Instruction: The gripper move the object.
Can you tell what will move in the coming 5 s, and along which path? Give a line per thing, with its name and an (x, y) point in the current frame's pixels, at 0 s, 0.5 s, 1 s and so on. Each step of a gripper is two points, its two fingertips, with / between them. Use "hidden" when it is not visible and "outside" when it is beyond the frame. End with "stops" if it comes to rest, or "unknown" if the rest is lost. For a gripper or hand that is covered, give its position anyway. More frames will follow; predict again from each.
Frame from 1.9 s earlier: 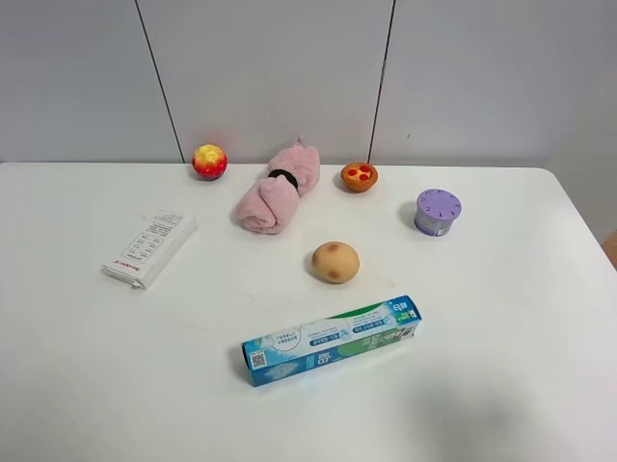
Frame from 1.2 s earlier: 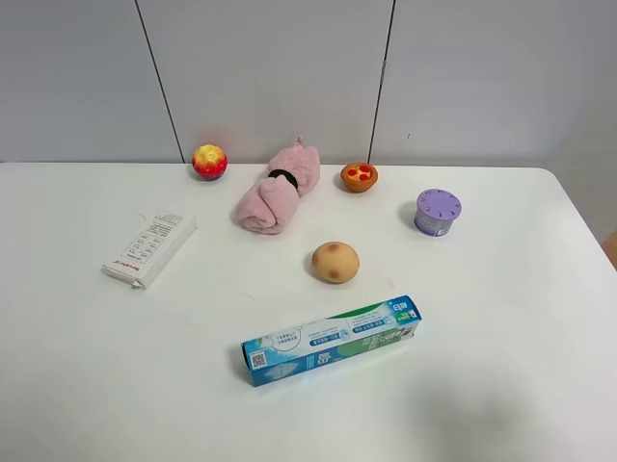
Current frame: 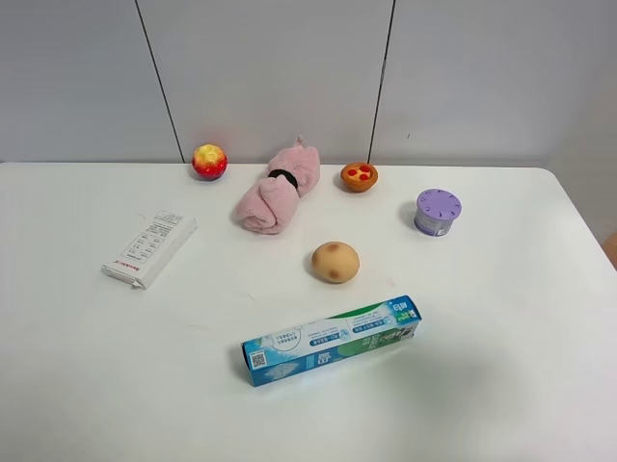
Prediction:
black robot gripper: outside outside (561, 90)/(615, 95) (494, 85)/(580, 93) (420, 87)/(493, 90) (386, 125)/(446, 126) (369, 142)/(424, 141) (353, 162)/(404, 159) (342, 163)/(390, 159) (340, 176)/(387, 173) (338, 171)/(385, 167)

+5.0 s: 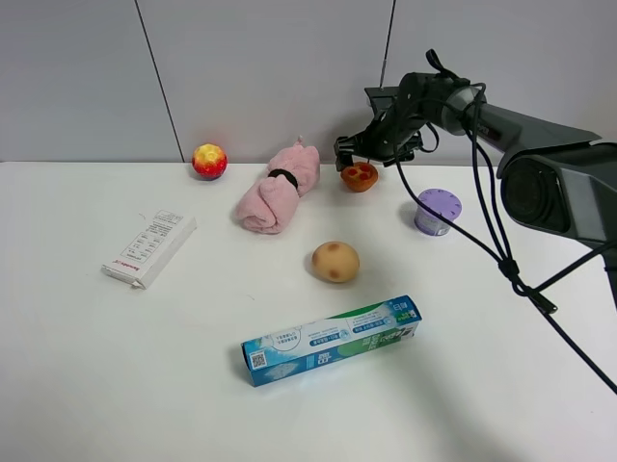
toy tart with red berries: (359, 177) (358, 177) (353, 179) (352, 180) (354, 178) (363, 162) (389, 124) (417, 91) (445, 112) (484, 175) (501, 230)
black robot gripper: (338, 171)/(385, 167) (330, 186)/(376, 180) (325, 189)/(370, 181) (332, 188)/(368, 181) (336, 185)/(370, 177) (344, 170)/(380, 160) (365, 133)/(408, 121) (389, 103)/(437, 89) (415, 126)/(467, 109) (452, 191)/(507, 172) (470, 242)/(523, 230)

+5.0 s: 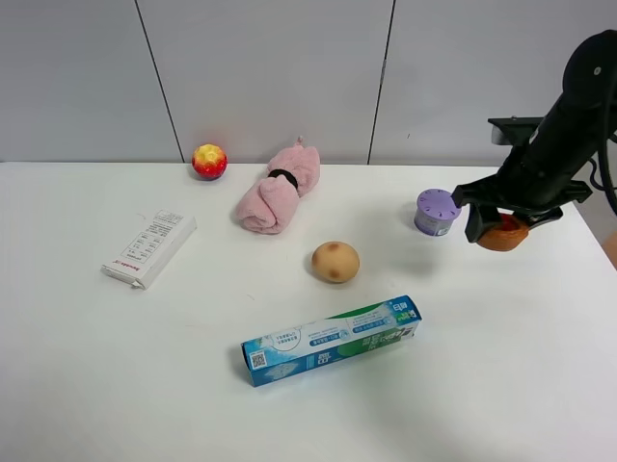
toy tart with red berries: (501, 230) (485, 252) (466, 276) (460, 279) (459, 279) (448, 291) stops
black robot gripper: (470, 242)/(523, 230) (457, 263)/(505, 251) (441, 287)/(485, 274) (435, 290)/(480, 277) (434, 291)/(478, 277) (426, 292)/(476, 284) (427, 296)/(484, 288) (438, 258)/(499, 251) (471, 241)/(541, 231) (515, 271)/(595, 266) (538, 346)/(605, 377)

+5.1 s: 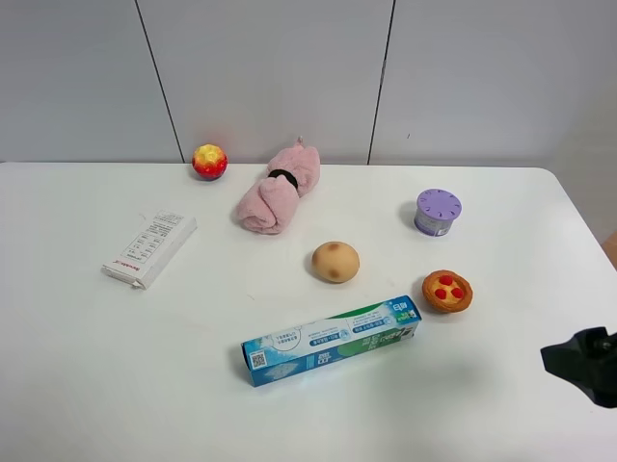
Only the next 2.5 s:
black robot gripper: (544, 364)/(607, 404) (570, 356)/(615, 419) (593, 355)/(615, 423) (611, 358)/(615, 428) outside outside

